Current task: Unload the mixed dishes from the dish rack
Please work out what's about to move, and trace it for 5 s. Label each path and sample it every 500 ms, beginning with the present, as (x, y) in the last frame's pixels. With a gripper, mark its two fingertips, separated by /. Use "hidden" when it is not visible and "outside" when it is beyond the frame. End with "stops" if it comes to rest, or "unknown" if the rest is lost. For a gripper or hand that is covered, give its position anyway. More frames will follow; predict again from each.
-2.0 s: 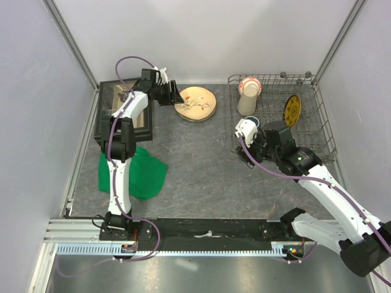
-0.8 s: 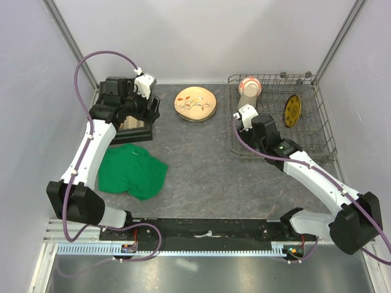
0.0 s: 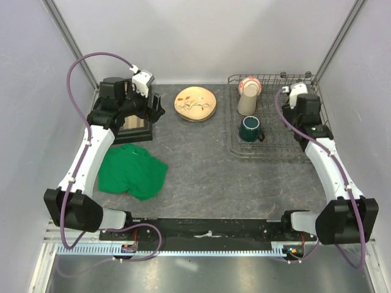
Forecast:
yellow patterned plate: hidden (292, 110) (292, 110) (292, 110) (292, 110) (291, 110) (291, 109) (292, 101) (291, 93) (262, 104) (246, 115)
robot's left gripper: (147, 101)/(164, 111) (144, 101)/(161, 110) (146, 101)/(163, 110) (149, 102)/(165, 111) (150, 103)/(166, 111) (150, 103)/(166, 112) (150, 103)/(166, 112) (150, 103)/(166, 112) (161, 102)/(174, 113) (184, 99)/(191, 115) (215, 107)/(217, 127)
robot's right gripper: (296, 121)/(313, 116) (309, 118)/(325, 117) (301, 106)/(316, 105) (296, 105)/(307, 106) (294, 108)/(303, 108) (296, 108)/(300, 108) (298, 107)/(300, 107) (298, 98)/(300, 98) (301, 87)/(303, 87) (270, 98)/(271, 97) (248, 112)/(249, 111)

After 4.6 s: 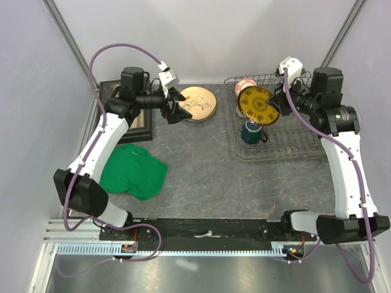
yellow patterned plate: (258, 106) (244, 117) (230, 126) (223, 122) (205, 99) (199, 91) (200, 96) (197, 97) (197, 98) (195, 100) (194, 102)
robot's left gripper: (186, 99)/(192, 116) (216, 107)/(217, 127) (222, 120)/(222, 122) (216, 117)/(216, 118) (196, 98)/(196, 98) (192, 93)/(192, 93) (192, 98)/(192, 98) (189, 99)/(190, 99) (188, 100)/(190, 100) (186, 102)/(191, 99) (181, 105)/(189, 102)
robot's right gripper: (268, 100)/(269, 99) (247, 113)/(248, 111) (238, 119)/(239, 117) (236, 129)/(244, 117) (241, 132)/(252, 119) (241, 138)/(252, 125) (240, 139)/(251, 127) (240, 139)/(251, 128) (241, 141)/(251, 129) stops

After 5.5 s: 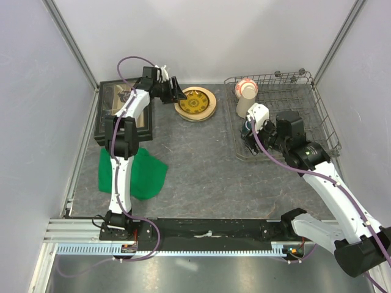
dark green mug: (253, 131) (253, 131) (253, 131) (253, 131) (253, 131) (252, 131) (252, 131) (251, 130) (254, 131) (255, 126) (254, 110)
robot's left gripper: (177, 101)/(186, 98) (171, 95)/(182, 94) (166, 102)/(178, 104) (166, 107)/(177, 110) (166, 111)/(178, 113) (167, 112)/(178, 114) (167, 112)/(178, 114) (168, 112)/(178, 114) (168, 112)/(178, 115) (169, 112)/(179, 115) (173, 112)/(182, 116)
robot's right gripper: (243, 142)/(254, 130) (254, 136)/(266, 126) (260, 139)/(270, 128) (264, 140)/(273, 130) (262, 140)/(269, 133) (262, 141)/(267, 135) (262, 141)/(266, 136) (262, 140)/(263, 139) (264, 142)/(266, 140) (266, 137)/(267, 136) (262, 127)/(264, 125)

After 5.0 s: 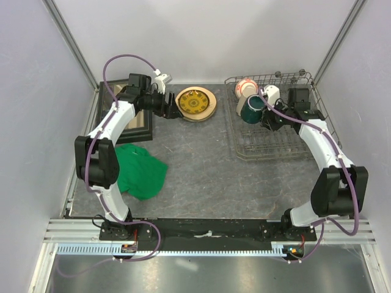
dark green mug: (254, 109) (244, 103) (238, 99) (228, 99) (222, 98) (221, 100) (222, 101) (225, 103) (217, 99) (200, 93) (189, 114)
robot's left gripper: (174, 112)/(183, 116) (186, 108)/(194, 116) (209, 104)/(216, 114) (212, 98)/(219, 106) (216, 98)/(220, 102) (217, 102)/(218, 103) (218, 103)/(218, 103) (217, 105)/(217, 105) (207, 101)/(207, 101) (190, 97)/(190, 97) (179, 114)/(179, 114)
robot's right gripper: (262, 124)/(264, 122) (249, 120)/(250, 119) (241, 117)/(242, 116) (230, 118)/(230, 118) (223, 119)/(223, 118) (221, 122)/(221, 121) (221, 123)/(221, 122) (221, 128)/(222, 124) (222, 133)/(225, 125) (227, 134)/(235, 124) (230, 132)/(239, 121)

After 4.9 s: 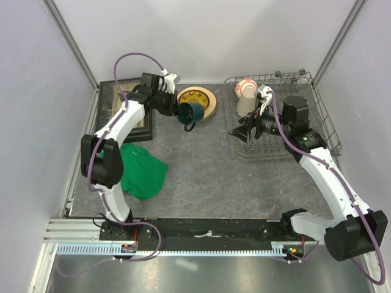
dark green mug: (191, 114) (183, 117) (183, 121) (182, 126) stops
robot's left gripper: (181, 113)/(181, 113) (174, 114)/(174, 114) (175, 118)/(175, 118) (174, 122)/(174, 122) (174, 124)/(174, 124) (173, 123)/(175, 125) (174, 122)/(176, 124) (174, 115)/(181, 123) (174, 102)/(186, 112) (173, 106)/(185, 117) (174, 109)/(186, 119)
robot's right gripper: (229, 132)/(239, 121) (231, 131)/(241, 120) (231, 132)/(242, 120) (231, 133)/(242, 121) (231, 134)/(242, 121) (232, 134)/(243, 121) (232, 135)/(244, 122) (234, 133)/(247, 121) (241, 117)/(259, 109) (243, 107)/(262, 100) (242, 103)/(260, 97)

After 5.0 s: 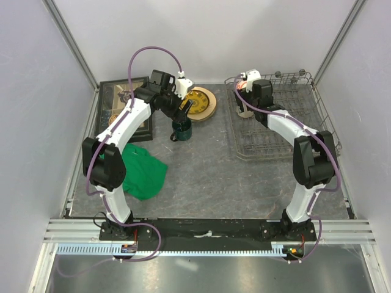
tall beige cup: (246, 103) (246, 103) (246, 103) (247, 101) (245, 92) (231, 100) (214, 111) (213, 114) (214, 115) stops
robot's left gripper: (174, 109)/(186, 119) (174, 109)/(186, 120) (173, 111)/(185, 121) (173, 111)/(185, 122) (174, 108)/(186, 119) (186, 106)/(196, 119) (192, 111)/(200, 128) (194, 107)/(200, 123) (198, 108)/(201, 118) (205, 113)/(206, 117) (206, 114)/(206, 114)
robot's right gripper: (242, 103)/(260, 97) (239, 100)/(256, 94) (240, 99)/(255, 94) (241, 98)/(255, 93) (245, 81)/(261, 76) (232, 99)/(244, 91) (224, 106)/(227, 98) (225, 107)/(224, 100) (227, 110)/(226, 103) stops

